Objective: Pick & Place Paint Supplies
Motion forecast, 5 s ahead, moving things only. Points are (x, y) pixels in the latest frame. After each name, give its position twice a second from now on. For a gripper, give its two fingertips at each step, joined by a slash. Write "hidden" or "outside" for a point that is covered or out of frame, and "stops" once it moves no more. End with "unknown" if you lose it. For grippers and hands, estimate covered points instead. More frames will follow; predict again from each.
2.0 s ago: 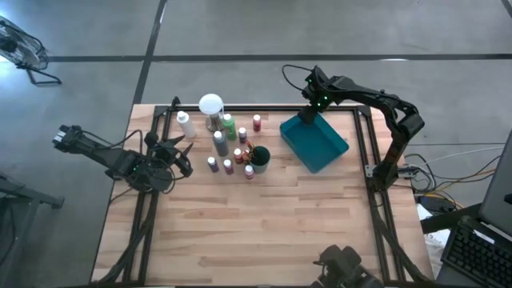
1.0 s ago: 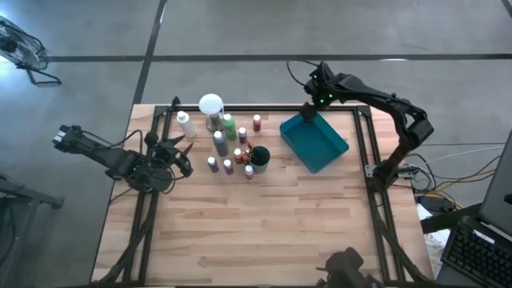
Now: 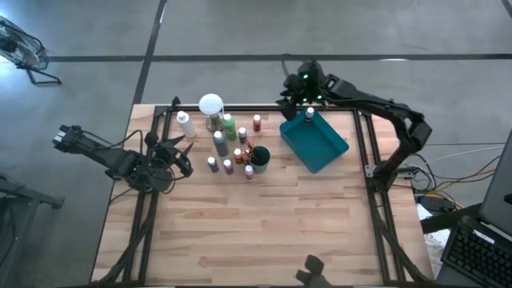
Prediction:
robot's right gripper: (275, 103)/(278, 97) (261, 113)/(263, 108) (254, 120)/(257, 113) (255, 120)/(258, 113) (256, 123)/(259, 116) (254, 123)/(256, 118) stops

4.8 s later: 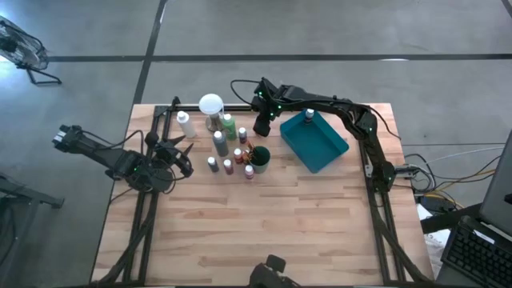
robot's right gripper: (255, 125)/(256, 121) (256, 120)/(258, 116) (270, 115)/(272, 111) (288, 123)/(290, 119) (296, 121)/(299, 117) (307, 124)/(311, 120) (313, 124)/(316, 121) stops

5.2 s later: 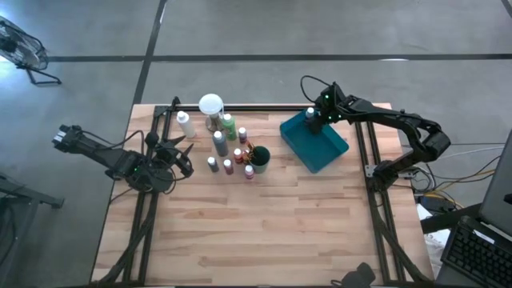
robot's right gripper: (312, 120)/(317, 117) (312, 120)/(317, 116) (311, 118)/(318, 113) (310, 108)/(316, 102) (311, 106)/(314, 102) (306, 114)/(307, 112) (285, 152)/(285, 149) (272, 165)/(270, 158) (267, 170)/(263, 161) (266, 173)/(263, 166) (264, 169)/(264, 168)

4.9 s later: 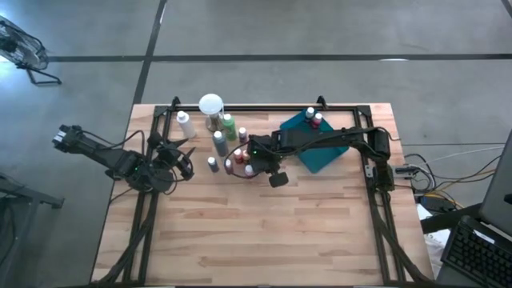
green cup with paintbrushes: (259, 159) (261, 159) (263, 148) (264, 132) (262, 126) (264, 121) (265, 117) stops
robot's right gripper: (263, 169)/(262, 168) (268, 169)/(268, 169) (267, 156)/(267, 156) (268, 139)/(268, 139) (264, 130)/(264, 130) (264, 126)/(264, 126) (265, 122)/(265, 122) stops

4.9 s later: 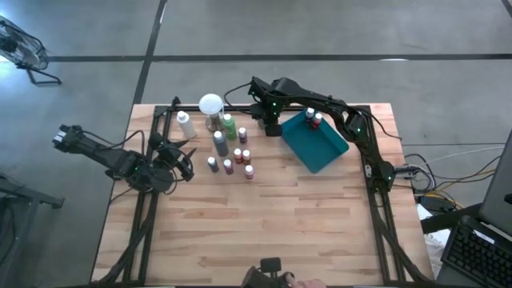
robot's left gripper: (189, 140)/(196, 148) (189, 140)/(196, 148) (189, 140)/(196, 148) (189, 140)/(196, 148) (190, 141)/(196, 149) (192, 146)/(198, 154) (196, 157)/(200, 166) (201, 159)/(204, 168) (207, 159)/(211, 168) (203, 161)/(207, 168) (203, 158)/(207, 166)
robot's right gripper: (265, 124)/(265, 122) (266, 125)/(265, 121) (266, 125)/(265, 119) (265, 121)/(265, 115) (265, 118)/(265, 112) (280, 125)/(280, 123) (304, 140)/(304, 140) stops

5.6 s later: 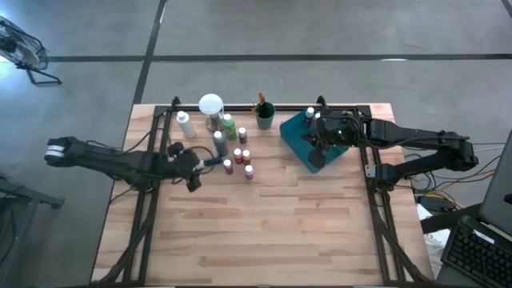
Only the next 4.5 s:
dark blue paint bottle with white cap: (210, 162) (212, 162) (212, 162) (211, 162) (211, 162) (210, 161) (208, 161) (205, 159) (207, 162) (219, 166)
robot's left gripper: (198, 160)/(202, 168) (202, 157)/(207, 169) (206, 156)/(210, 168) (205, 163)/(209, 175) (206, 161)/(210, 173) (209, 162)/(213, 171) (207, 164)/(210, 170) (200, 159)/(203, 166) (198, 160)/(200, 167) (212, 161)/(211, 169)
robot's right gripper: (300, 138)/(300, 138) (299, 137)/(299, 137) (299, 137)/(299, 137) (299, 137)/(299, 137) (300, 137)/(300, 137) (300, 137)/(300, 137) (300, 138)/(300, 138) (300, 140)/(300, 140) (285, 153)/(285, 152) (275, 168)/(273, 160)

